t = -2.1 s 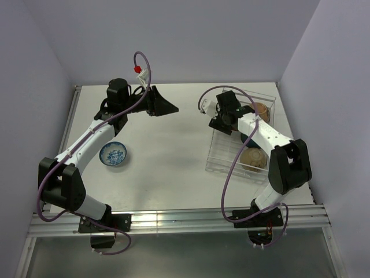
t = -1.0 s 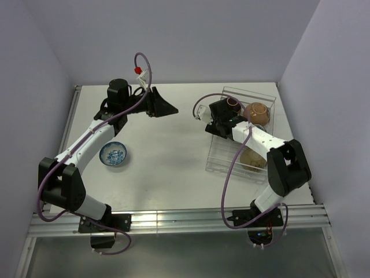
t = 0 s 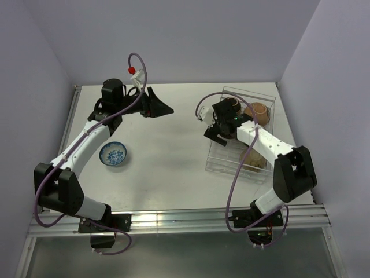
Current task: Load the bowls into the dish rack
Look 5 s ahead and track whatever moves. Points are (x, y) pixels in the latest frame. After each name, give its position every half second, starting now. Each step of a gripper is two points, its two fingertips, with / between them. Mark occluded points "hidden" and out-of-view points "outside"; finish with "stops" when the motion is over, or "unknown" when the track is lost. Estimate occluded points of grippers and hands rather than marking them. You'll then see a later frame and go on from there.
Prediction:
blue and white patterned bowl: (113, 154) (113, 154) (113, 154) (113, 154) (120, 151) (158, 102) (208, 108) (218, 111) (221, 111) (222, 114) (223, 115)
robot's left gripper: (165, 109)/(173, 110) (139, 116)/(150, 115) (100, 138)/(113, 137) (100, 158)/(110, 157) (112, 151)/(113, 151) (152, 100)/(153, 100) (204, 106)/(204, 106) (214, 109)/(214, 109) (218, 111)/(218, 111) (219, 113)/(220, 113) (220, 115)/(220, 115)
robot's right gripper: (222, 139)/(231, 122) (219, 128)/(231, 112) (222, 123)/(235, 113) (221, 127)/(234, 118) (221, 124)/(234, 118) (226, 116)/(239, 116) (231, 124)/(244, 122) (233, 116)/(246, 118) (232, 111)/(241, 115) (227, 113)/(235, 117) (226, 116)/(232, 120)

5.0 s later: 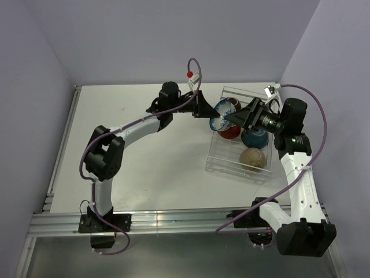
blue and white patterned bowl: (223, 115) (222, 119) (228, 117) (236, 120) (234, 125) (232, 128) (229, 132) (225, 139) (225, 142) (224, 146) (224, 146)
robot's left gripper: (220, 115)/(220, 115) (218, 118)/(220, 118) (212, 118)/(218, 117) (188, 98)/(195, 99) (174, 97)/(181, 98) (172, 97)/(178, 97) (170, 99)/(177, 99) (169, 98)/(176, 98) stops
robot's right gripper: (226, 116)/(232, 120) (224, 118)/(231, 122) (229, 117)/(238, 119) (234, 120)/(246, 118) (231, 132)/(242, 124) (229, 138)/(237, 127) (228, 143)/(234, 130) (224, 147)/(229, 134) (224, 149)/(228, 135) stops

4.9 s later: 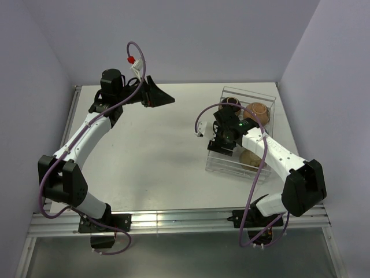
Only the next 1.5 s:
robot's right gripper: (225, 151)/(229, 136) (227, 155)/(232, 135) (229, 155)/(233, 136) (225, 133)/(234, 114)

